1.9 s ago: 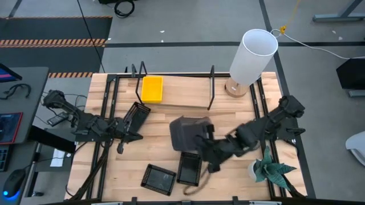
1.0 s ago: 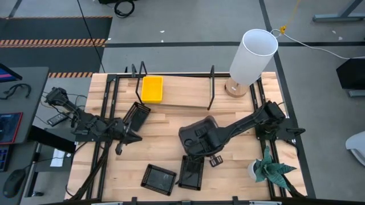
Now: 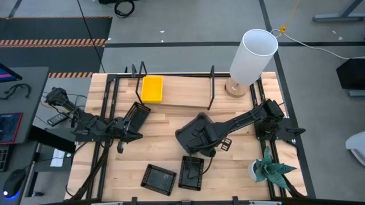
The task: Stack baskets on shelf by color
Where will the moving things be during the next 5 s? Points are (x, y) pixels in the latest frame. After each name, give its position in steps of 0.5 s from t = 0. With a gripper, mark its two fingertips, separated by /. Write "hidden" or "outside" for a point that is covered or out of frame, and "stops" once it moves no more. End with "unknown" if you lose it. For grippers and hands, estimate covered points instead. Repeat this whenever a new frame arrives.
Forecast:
stack of gray plastic baskets: (196, 133) (193, 131) (193, 128) (193, 128) (194, 128) (194, 127) (194, 125) (193, 122) (191, 120) (190, 114) (192, 101)
robot's left gripper: (143, 136)/(143, 137) (143, 136)/(143, 137) (143, 136)/(143, 137) (143, 136)/(143, 137) (139, 147)/(138, 148) (142, 136)/(142, 137) (142, 136)/(142, 137) (142, 136)/(142, 137) (142, 136)/(142, 137) (142, 136)/(142, 137) (142, 127)/(142, 128)
robot's right gripper: (212, 138)/(208, 136) (211, 127)/(210, 127) (211, 111)/(207, 109) (190, 130)/(190, 126) (186, 144)/(187, 138) (184, 147)/(185, 141) (190, 144)/(190, 142) (192, 143)/(192, 142) (191, 141)/(191, 141) (191, 137)/(191, 136) (191, 126)/(191, 125)

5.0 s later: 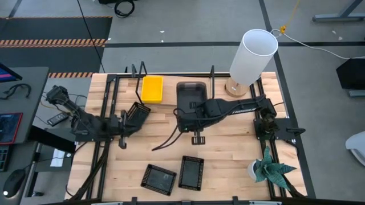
stack of gray plastic baskets: (192, 101) (191, 92) (190, 86) (188, 86) (184, 83) (177, 82) (175, 84) (172, 86) stops
robot's right gripper: (191, 126)/(191, 125) (191, 115)/(191, 114) (190, 106)/(190, 106) (189, 106)/(189, 106) (181, 102)/(181, 102) (176, 100)/(176, 100) (171, 102)/(171, 101) (171, 106)/(171, 103) (168, 103)/(168, 97) (191, 102)/(192, 96) (186, 102)/(187, 96)

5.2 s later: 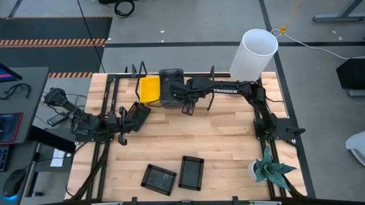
small black mesh basket: (159, 179) (159, 179) (159, 179) (159, 179) (159, 179) (159, 179) (159, 179) (159, 179) (165, 173) (177, 170) (184, 176)
robot's left gripper: (141, 121)/(141, 122) (142, 123)/(142, 123) (143, 128)/(143, 129) (148, 141)/(148, 143) (152, 150)/(151, 156) (160, 163)/(159, 170) (166, 164)/(164, 172) (166, 167)/(165, 170) (171, 164)/(171, 164) (188, 169)/(187, 169) (189, 178)/(189, 178)
robot's right gripper: (189, 102)/(190, 97) (182, 107)/(184, 101) (181, 139)/(182, 132) (192, 163)/(191, 157) (201, 164)/(200, 158) (204, 160)/(203, 155) (206, 160)/(206, 154) (208, 161)/(208, 155) (215, 165)/(215, 159) (219, 168)/(219, 162) (218, 168)/(218, 162)

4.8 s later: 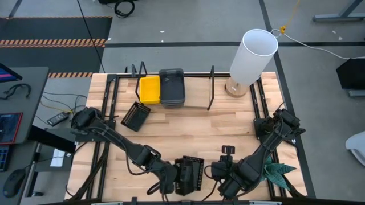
small black mesh basket: (136, 117) (136, 117) (136, 117) (136, 117) (136, 117) (136, 117) (137, 120) (138, 124) (156, 143) (170, 159) (180, 169)
robot's left gripper: (188, 179)/(188, 179) (188, 177)/(188, 177) (191, 177)/(186, 177) (173, 153)/(170, 156) (157, 131)/(157, 134) (146, 114)/(150, 121) (141, 117)/(144, 122) (141, 133)/(141, 133) (155, 155)/(155, 155) (162, 166)/(162, 166) (172, 176)/(172, 176)
robot's right gripper: (219, 168)/(219, 162) (217, 169)/(217, 163) (216, 168)/(217, 163) (215, 167)/(215, 162) (210, 163)/(210, 157) (208, 162)/(208, 156) (207, 163)/(207, 157) (207, 163)/(207, 157) (207, 163)/(207, 157) (207, 163)/(207, 157) (214, 158)/(214, 153)

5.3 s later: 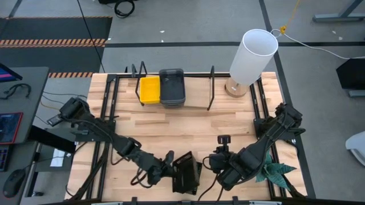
robot's left gripper: (177, 176)/(177, 176) (186, 173)/(186, 173) (183, 171)/(182, 171) (179, 169)/(179, 169) (177, 173)/(176, 173) (178, 172)/(176, 171) (181, 173)/(176, 174) (178, 166)/(176, 170) (160, 164)/(159, 166) (150, 157)/(150, 157) (146, 133)/(146, 134)
robot's right gripper: (214, 156)/(214, 152) (222, 147)/(222, 144) (223, 149)/(224, 146) (222, 149)/(222, 146) (221, 149)/(221, 147) (221, 150)/(221, 147) (220, 151)/(220, 148) (202, 161)/(203, 159) (187, 179)/(187, 176) (181, 193)/(181, 189) (180, 193)/(180, 185)

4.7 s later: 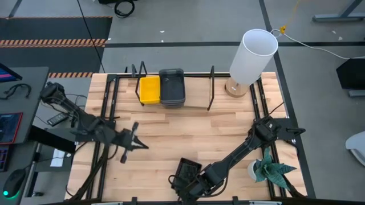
small black mesh basket: (186, 177) (186, 177) (186, 177) (188, 172) (190, 161) (191, 147) (189, 133) (194, 126) (196, 115) (196, 107) (196, 99)
small black mesh basket: (186, 177) (186, 177) (186, 177) (188, 172) (190, 161) (191, 147) (189, 133) (194, 126) (196, 115) (196, 107) (196, 99)
small black mesh basket: (186, 177) (186, 177) (186, 177) (188, 172) (190, 161) (191, 147) (189, 133) (194, 126) (196, 115) (196, 107) (196, 99)
robot's left gripper: (149, 149)/(149, 149) (144, 129)/(144, 129) (142, 129)/(142, 129) (141, 133)/(141, 133) stops
robot's right gripper: (181, 195)/(181, 189) (180, 194)/(180, 186) (181, 197)/(181, 190) (187, 187)/(187, 181) (193, 175)/(193, 174) (195, 160)/(195, 159) (193, 146)/(193, 145) (197, 140)/(197, 139) (198, 129)/(199, 128) (197, 113)/(198, 113) (197, 107)/(197, 106)

